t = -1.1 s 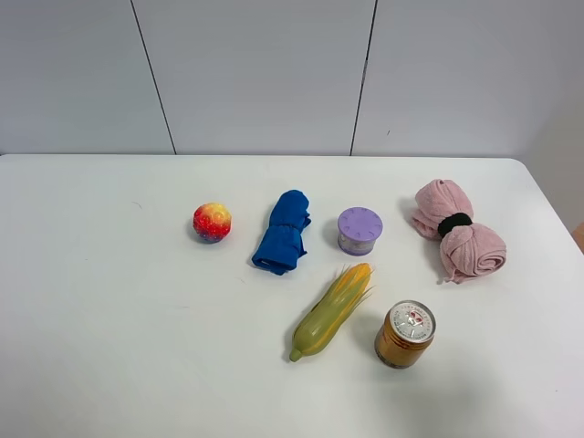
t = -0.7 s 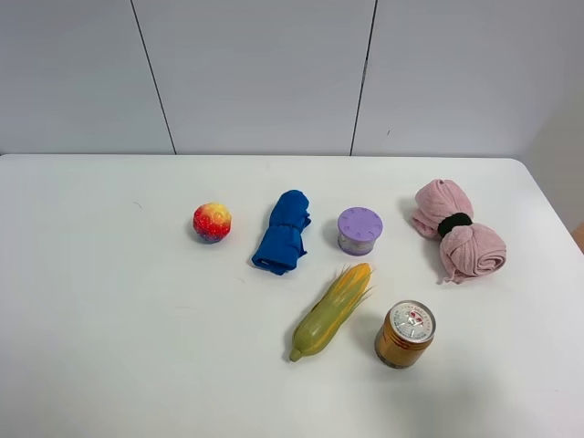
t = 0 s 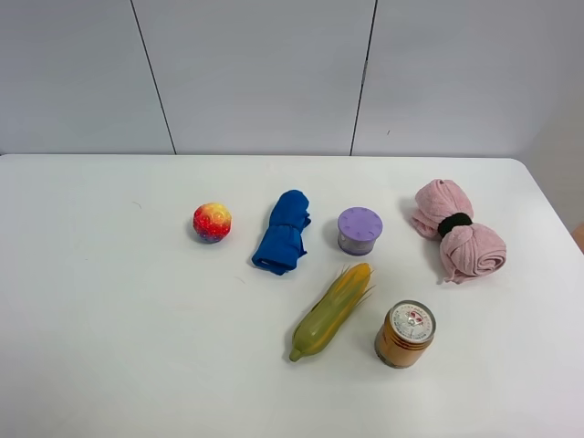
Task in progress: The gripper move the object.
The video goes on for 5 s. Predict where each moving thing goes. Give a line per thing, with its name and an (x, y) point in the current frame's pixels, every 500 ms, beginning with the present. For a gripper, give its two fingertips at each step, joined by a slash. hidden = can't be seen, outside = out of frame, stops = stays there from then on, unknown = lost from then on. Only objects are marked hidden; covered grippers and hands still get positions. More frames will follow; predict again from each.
pink rolled towel with black band: (459, 230) (459, 230) (459, 230) (459, 230) (463, 227) (469, 185) (383, 77) (184, 164) (193, 246) (201, 281) (201, 291)
black robot gripper: outside (487, 119)/(577, 124) (451, 183)/(523, 183) (437, 212)/(500, 206) (437, 234)/(490, 224) (451, 192)/(481, 179) (367, 83)/(400, 70) (173, 183)/(199, 166) (183, 261)/(207, 244) (192, 294)/(215, 276) outside

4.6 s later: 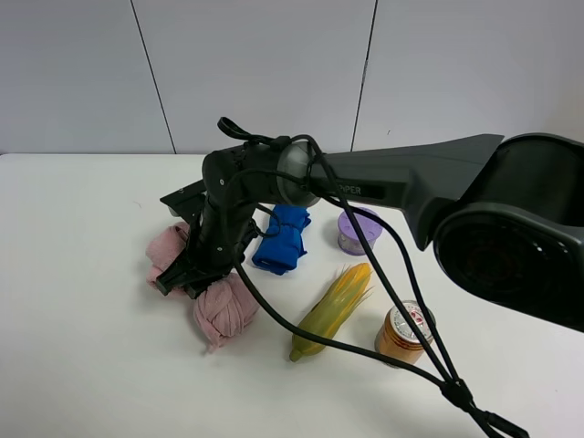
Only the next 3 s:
pink rolled towel with black band: (203, 285) (201, 293) (200, 299) stops

